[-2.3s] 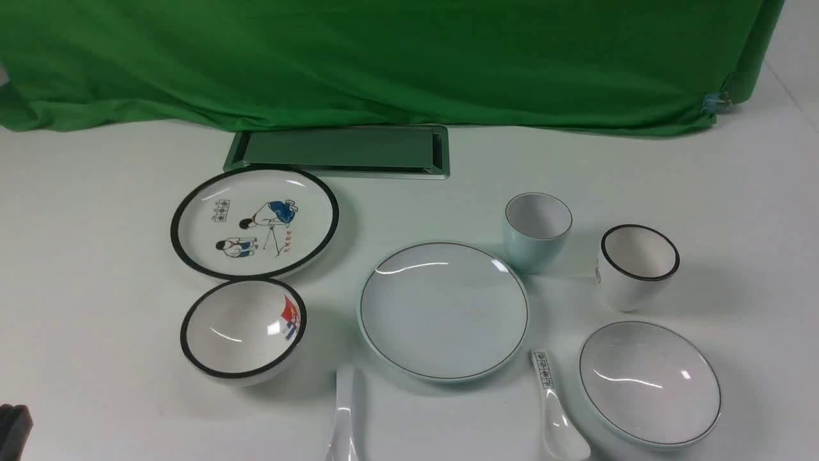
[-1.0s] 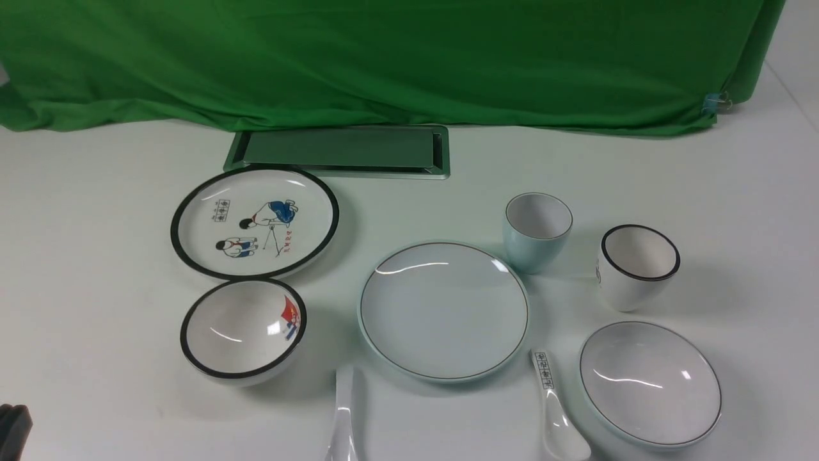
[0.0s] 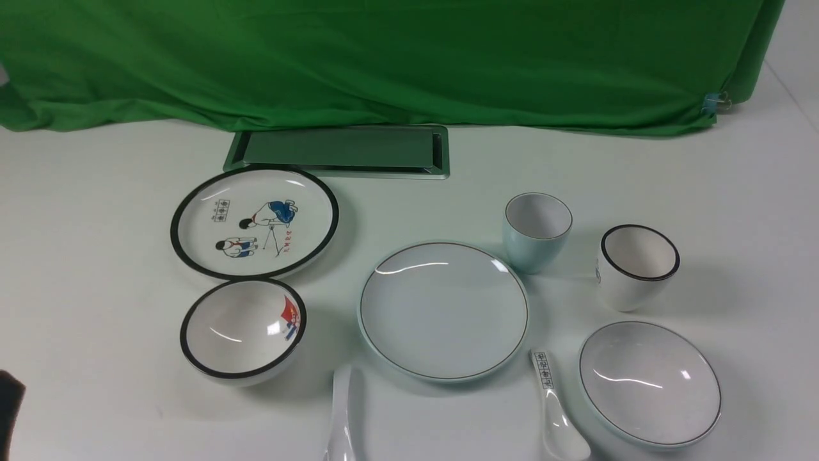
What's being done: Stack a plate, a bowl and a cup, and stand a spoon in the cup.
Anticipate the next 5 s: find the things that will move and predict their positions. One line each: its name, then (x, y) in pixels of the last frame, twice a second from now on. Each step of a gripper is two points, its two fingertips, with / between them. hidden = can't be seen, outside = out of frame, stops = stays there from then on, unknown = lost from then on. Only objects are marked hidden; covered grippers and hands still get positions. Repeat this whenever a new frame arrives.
pale blue bowl: (650, 385) (650, 385) (650, 385) (650, 385) (651, 385) (655, 381) (561, 309) (468, 279) (446, 289) stops
robot's left gripper: (3, 385)/(4, 385) outside outside (63, 339)/(64, 339) (280, 318)/(281, 319) (307, 301)/(308, 302) (291, 290)/(291, 290) (252, 319)/(252, 320) (162, 277)/(172, 281) (166, 260)/(205, 275) (167, 259)/(206, 274)
robot's right gripper: outside outside outside outside (724, 360)/(754, 349) (691, 381)/(706, 377) (629, 238)/(635, 236) (487, 256)/(492, 254) (476, 264)/(498, 255) (538, 152)/(570, 133) (541, 220)/(572, 203)

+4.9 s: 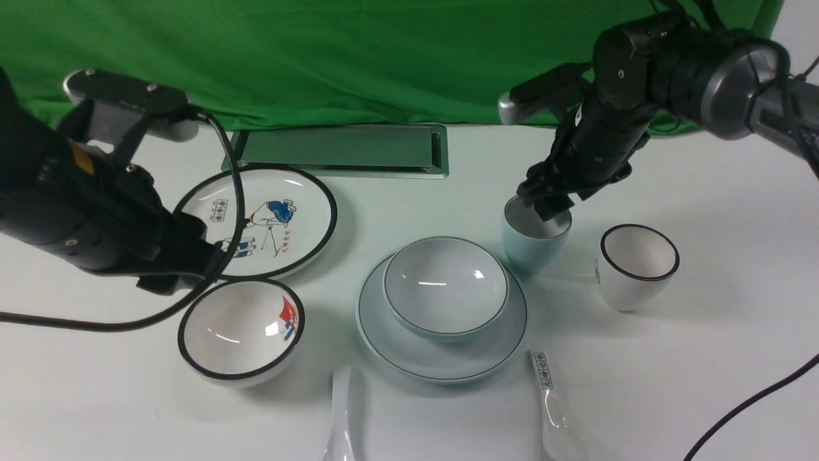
pale blue cup: (537, 232) (506, 240) (453, 254) (451, 261) (450, 268) stops
plain white spoon: (343, 423) (343, 423) (343, 423) (343, 423) (343, 423) (343, 423) (343, 423) (353, 363) (422, 259) (462, 220) (461, 229)
robot's left gripper: (167, 259)/(206, 274) (167, 257)/(207, 272) (173, 243)/(212, 258) (194, 262)/(232, 277) (319, 375)/(341, 397) (341, 394)/(381, 418) (328, 397)/(373, 419) (342, 389)/(353, 395) (475, 110)/(487, 114) (489, 171)/(500, 176) (418, 150)/(464, 174)
robot's right gripper: (541, 213)/(576, 193) (540, 188)/(546, 185) (465, 237)/(470, 234) (462, 260)/(474, 251) (515, 160)/(548, 131) (589, 152)/(625, 115) (583, 200)/(616, 164) (604, 195)/(638, 157) (648, 154)/(686, 110) (644, 145)/(683, 101) (664, 170)/(704, 130)

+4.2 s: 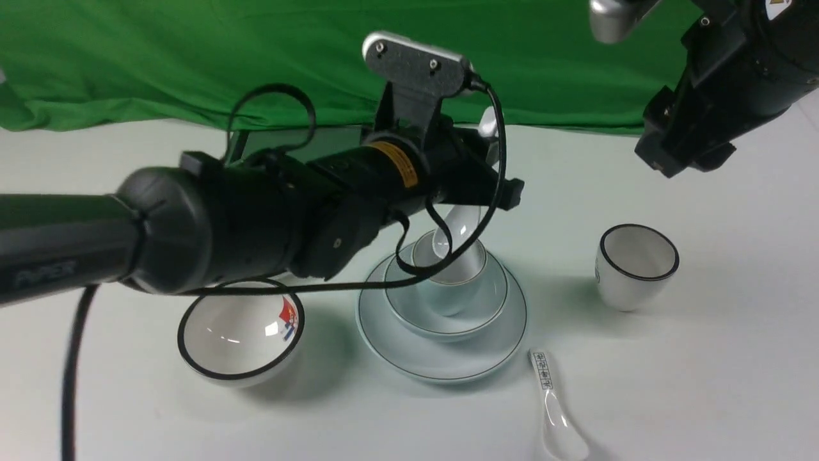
plain white spoon: (463, 215) (462, 224) (460, 232) stops
robot's left gripper: (488, 146)/(499, 150) (475, 192)/(494, 200) (312, 150)/(353, 177) (79, 350)/(79, 350) outside stops
robot's right gripper: (648, 151)/(686, 107) (646, 147)/(685, 103) (679, 149)/(703, 126) (751, 98)/(763, 88) outside outside outside outside outside outside outside

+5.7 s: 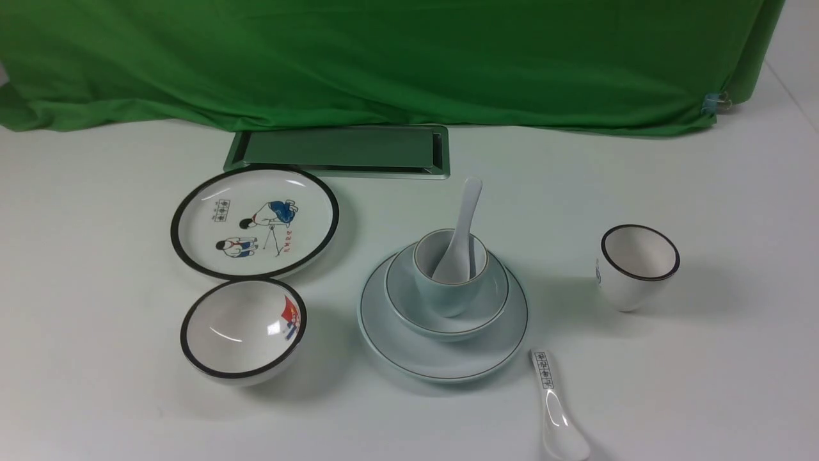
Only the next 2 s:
robot's left gripper: outside outside (9, 419)/(10, 419) stops

